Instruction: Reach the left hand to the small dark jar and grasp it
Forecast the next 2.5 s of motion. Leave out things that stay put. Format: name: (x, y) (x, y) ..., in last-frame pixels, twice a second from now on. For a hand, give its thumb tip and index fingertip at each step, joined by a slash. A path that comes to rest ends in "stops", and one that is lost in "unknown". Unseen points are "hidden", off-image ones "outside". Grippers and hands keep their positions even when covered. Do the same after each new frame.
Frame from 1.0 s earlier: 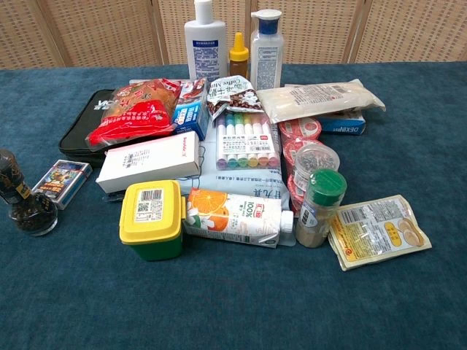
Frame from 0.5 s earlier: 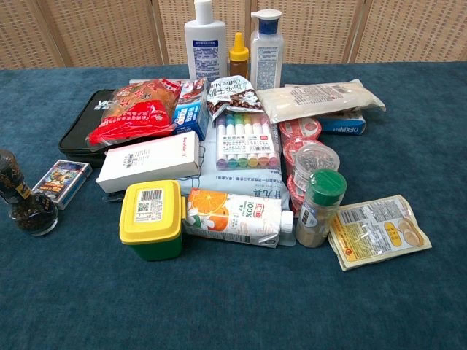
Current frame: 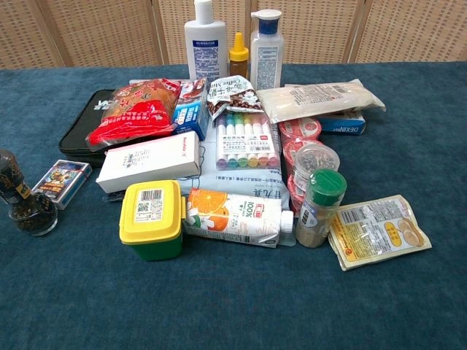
small dark glass pepper jar: (26, 198) (26, 198) (23, 195) (11, 173) (0, 117) hidden
left hand: outside outside (19, 207)/(45, 154) (22, 170)/(26, 174) outside outside

